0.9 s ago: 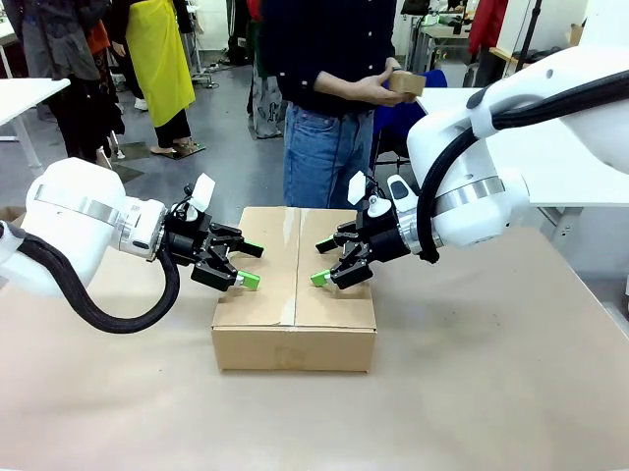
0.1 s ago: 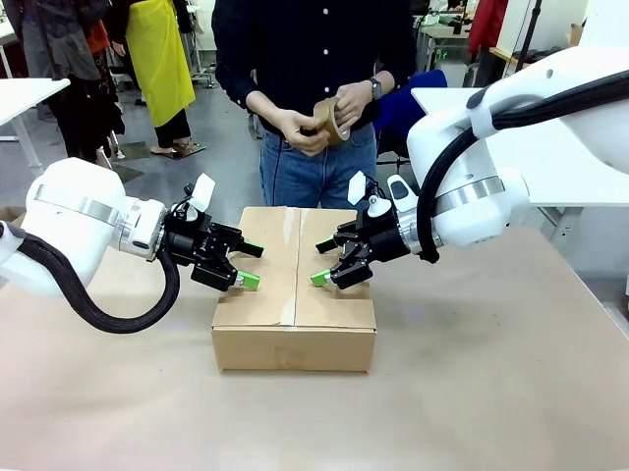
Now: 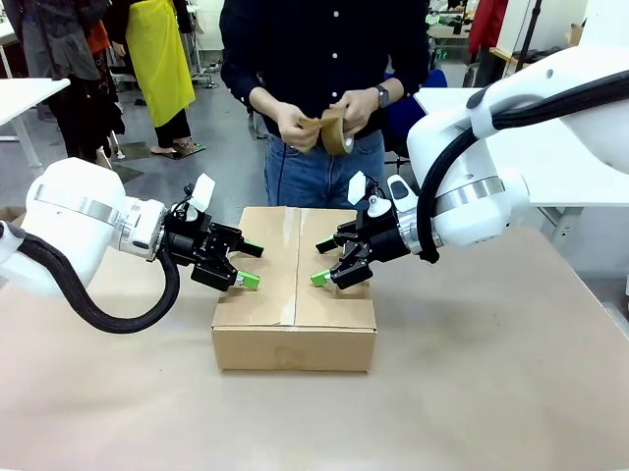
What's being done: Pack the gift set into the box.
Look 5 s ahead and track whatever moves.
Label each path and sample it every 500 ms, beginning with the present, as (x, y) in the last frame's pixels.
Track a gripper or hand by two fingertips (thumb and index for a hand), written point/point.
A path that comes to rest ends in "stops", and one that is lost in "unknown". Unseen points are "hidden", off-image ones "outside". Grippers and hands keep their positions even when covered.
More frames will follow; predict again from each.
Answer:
brown packing tape: (329, 130) (317, 181) (305, 232) (301, 265) (299, 270) (297, 270) (295, 270) (295, 271) (295, 273) (295, 276) (294, 279)
hand on the left: (316, 123)/(318, 131) (307, 212)/(303, 219) (298, 302)/(288, 308) (294, 343)/(285, 348) (296, 349)/(283, 357) (305, 328)/(291, 352) (315, 294)/(301, 342) (321, 261)/(303, 311) (326, 227)/(303, 274) (329, 211)/(304, 255) (330, 207)/(305, 248)
hand on the right: (331, 107)/(343, 120) (316, 132)/(330, 149) (301, 158)/(317, 179) (301, 184)/(316, 201) (300, 189)/(316, 205) (299, 189)/(315, 205) (298, 189)/(314, 205) (298, 184)/(313, 202) (299, 179)/(312, 198) (302, 179)/(312, 198) (306, 184)/(313, 201)

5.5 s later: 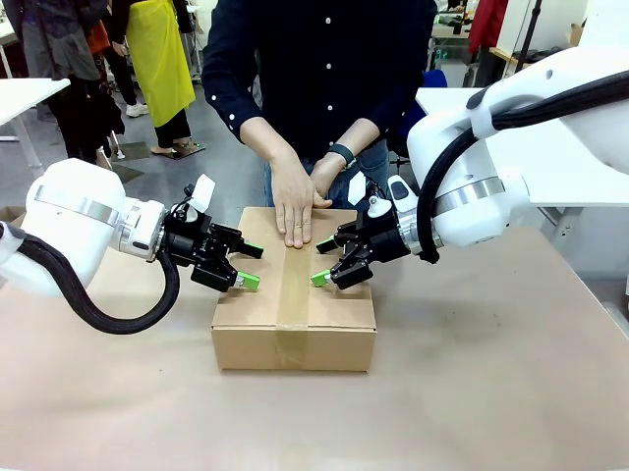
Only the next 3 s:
hand on the left: (331, 203)/(307, 241) (325, 192)/(311, 221) (314, 204)/(305, 219) (269, 211)/(264, 227) (249, 212)/(247, 231) (254, 210)/(252, 230) (259, 209)/(257, 229)
hand on the right: (310, 188)/(313, 204) (309, 179)/(313, 197) (358, 198)/(363, 217) (362, 207)/(368, 227) (362, 210)/(368, 230) (364, 217)/(371, 234) (365, 223)/(372, 236)
robot's left gripper: (258, 284)/(262, 254) (258, 284)/(262, 254) (258, 284)/(262, 254) (258, 284)/(262, 254) (249, 276)/(257, 245) (51, 243)/(88, 219) (33, 248)/(67, 223)
robot's right gripper: (318, 251)/(312, 280) (318, 251)/(312, 280) (318, 251)/(312, 280) (318, 251)/(312, 280) (324, 242)/(319, 270) (499, 209)/(517, 218) (529, 216)/(550, 223)

